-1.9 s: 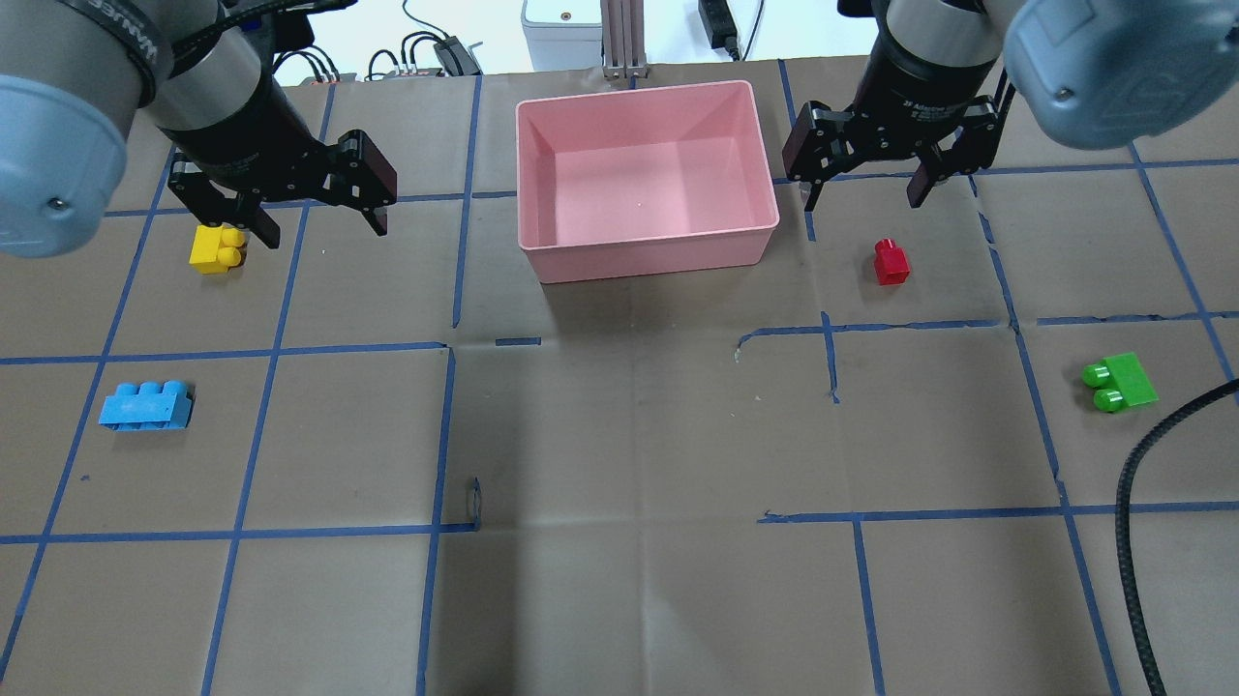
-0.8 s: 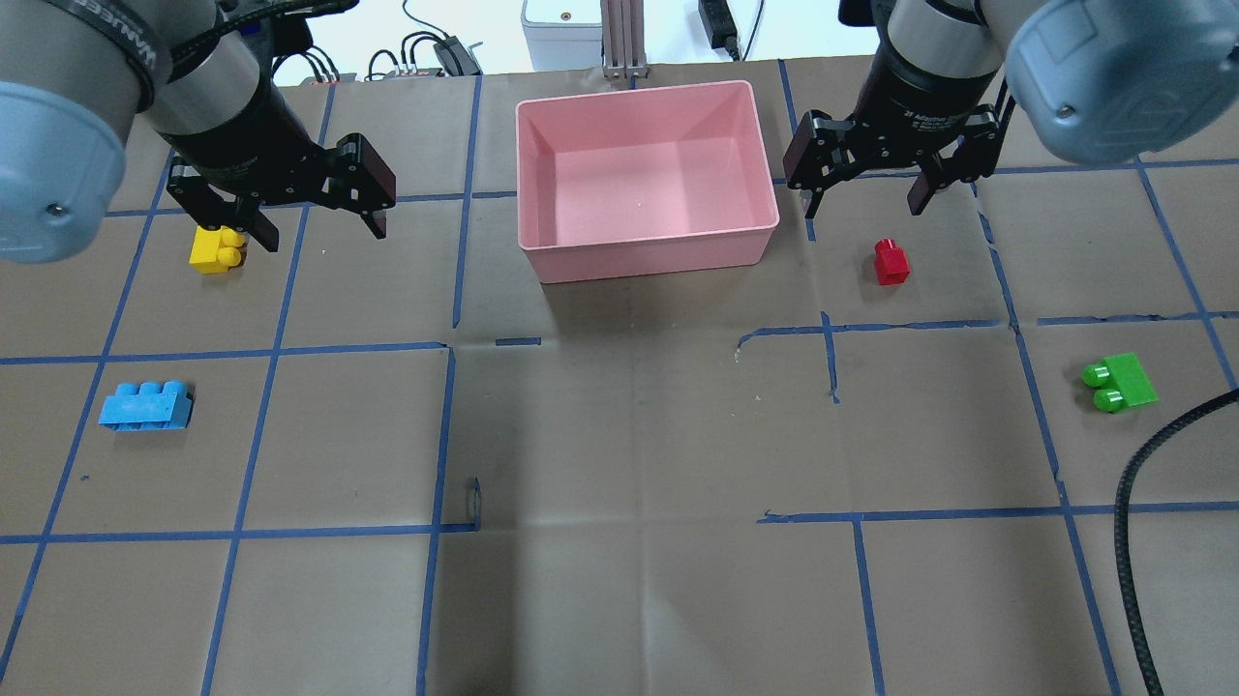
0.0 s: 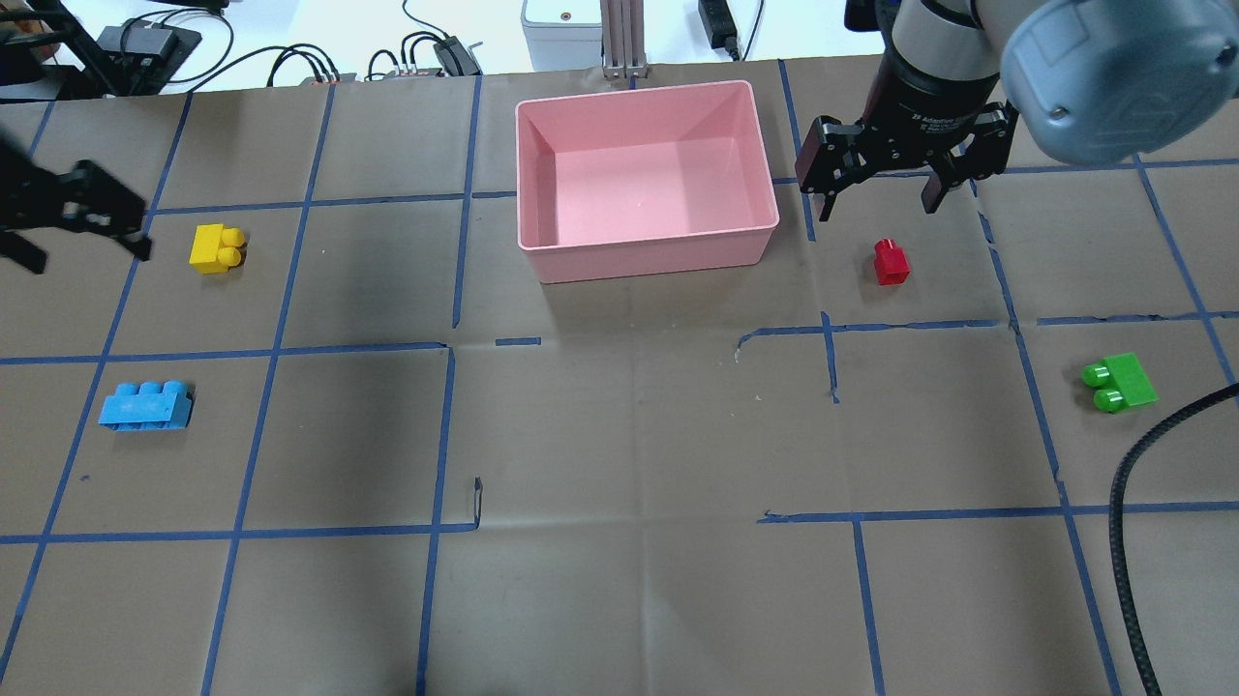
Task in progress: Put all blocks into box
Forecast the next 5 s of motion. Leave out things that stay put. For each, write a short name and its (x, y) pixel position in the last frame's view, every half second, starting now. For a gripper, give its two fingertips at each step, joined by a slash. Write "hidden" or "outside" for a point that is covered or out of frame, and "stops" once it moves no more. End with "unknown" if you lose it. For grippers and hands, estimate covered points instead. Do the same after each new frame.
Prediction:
green block: (1119, 383) (1119, 383) (1119, 383) (1119, 383) (1119, 383) (1119, 383) (1119, 383) (1119, 383) (1131, 366) (1118, 273) (909, 170)
robot's left gripper: (58, 266)/(155, 254) outside/(19, 353) outside/(11, 379) outside (5, 338)/outside (75, 377)/(39, 452) (116, 387)/(87, 454) (140, 377)/(115, 441) (158, 368)/(134, 430) (163, 377)/(139, 439) (165, 380)/(141, 442)
robot's right gripper: (827, 214)/(924, 208) (973, 206)/(1066, 191) (1126, 230)/(1217, 215) (1123, 326)/(1210, 326) (1111, 382)/(1191, 381) (1103, 395)/(1178, 392) (1090, 392)/(1163, 388) (1085, 390)/(1152, 387) (1102, 381)/(1150, 376) (1108, 284)/(1158, 271) (865, 165)/(907, 148)

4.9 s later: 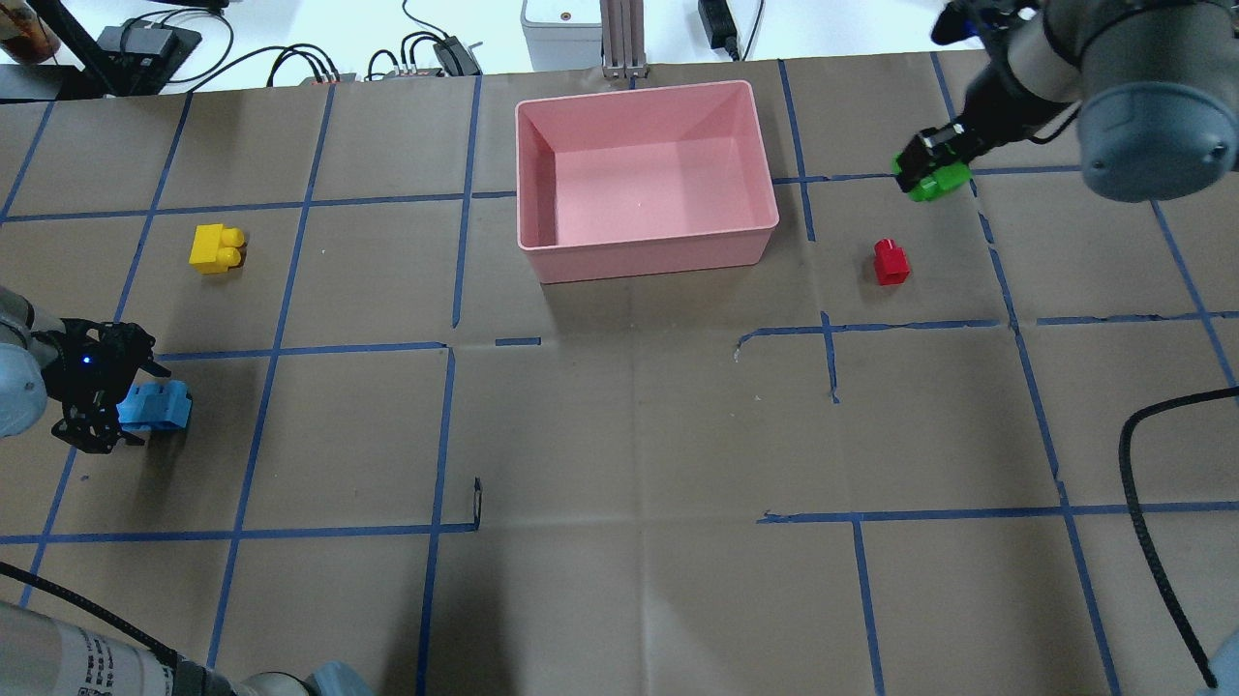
green block: (933, 176) (784, 136) (678, 121) (672, 162) (668, 191) stops
long blue block: (147, 406) (147, 406) (140, 401) (116, 386) (80, 364) (45, 311) (192, 227) (327, 155) (508, 131) (552, 146) (561, 161)
small red block: (891, 261) (891, 261) (891, 261) (891, 261) (891, 261) (891, 261) (891, 261) (891, 261) (887, 263) (885, 259) (886, 226)
robot's left gripper: (165, 380)/(140, 442) (167, 380)/(143, 441) (167, 387)/(149, 435) (159, 386)/(144, 426) (95, 346)/(86, 390) (50, 289)/(62, 328) (152, 207)/(191, 227) (339, 134)/(386, 137) (496, 118)/(541, 115) (539, 132)/(585, 132) (509, 92)/(578, 91)
robot's right gripper: (909, 182)/(953, 165) (705, 115)/(743, 93) (648, 121)/(688, 98) (642, 122)/(699, 89) (778, 92)/(844, 61) (874, 151)/(946, 137) (878, 246)/(944, 241) (877, 276)/(941, 273) (868, 274)/(916, 272) (874, 274)/(897, 273) (883, 250)/(908, 249)

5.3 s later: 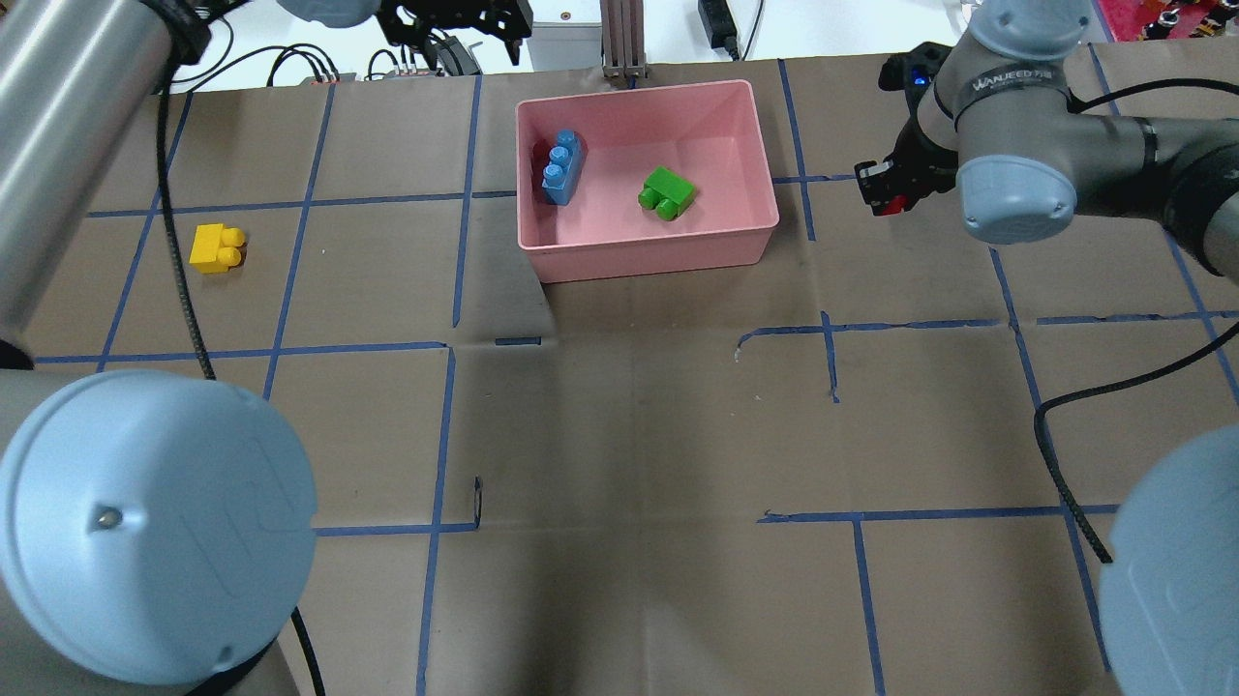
small red block: (887, 193) (782, 85) (649, 51) (651, 97) (658, 145) stops
yellow block: (217, 247) (217, 247) (217, 247) (217, 247) (217, 247) (216, 247) (211, 247) (180, 221) (141, 170) (346, 118) (510, 139)
robot's left gripper: (441, 71)/(515, 67) (240, 100)/(316, 87) (123, 162)/(194, 147) (144, 210)/(207, 197) (174, 229)/(232, 221) (197, 251)/(249, 246) (200, 256)/(238, 253) (152, 221)/(194, 219) (134, 172)/(181, 165) (333, 131)/(381, 116) (520, 148)/(562, 131)
robot's right gripper: (872, 207)/(897, 203) (724, 86)/(747, 76) (646, 75)/(670, 63) (635, 85)/(691, 58) (693, 120)/(766, 93) (761, 163)/(859, 143) (808, 245)/(917, 230) (824, 283)/(932, 270) (866, 266)/(976, 260) stops

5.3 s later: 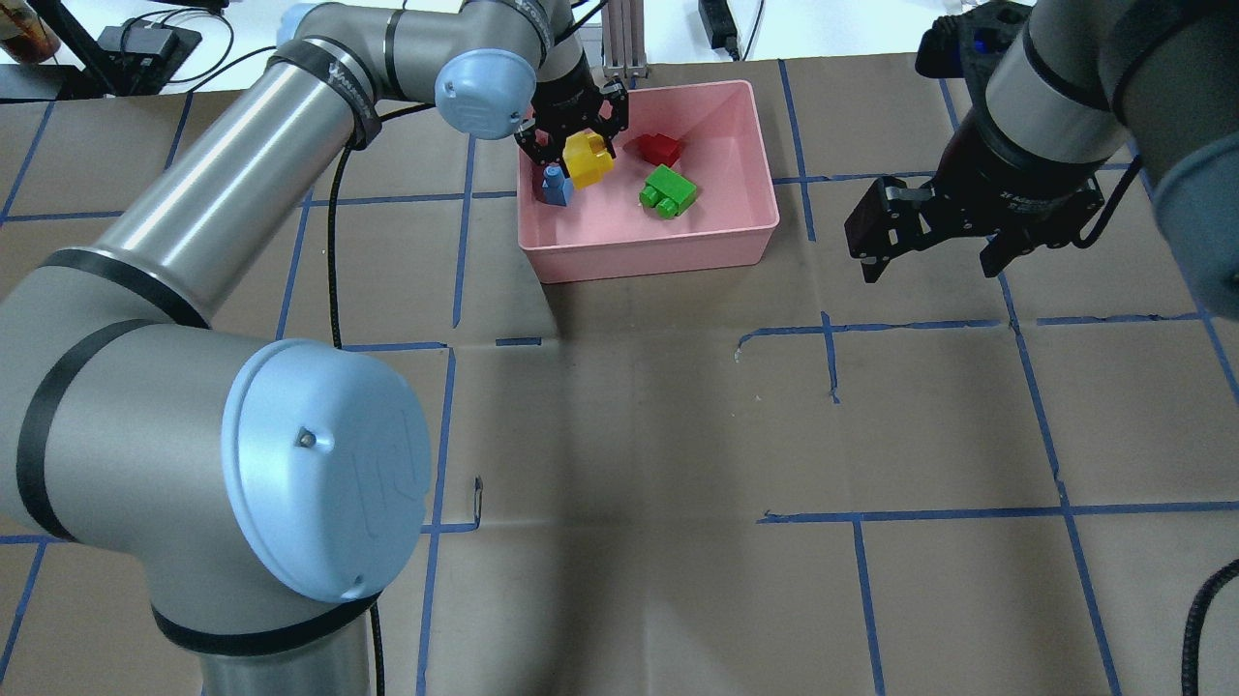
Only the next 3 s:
yellow block: (587, 157) (591, 186) stops
robot's left gripper: (565, 171)/(604, 154) (557, 165)/(617, 143) (470, 127)/(543, 111) (340, 170)/(425, 168) (296, 213)/(387, 213) stops

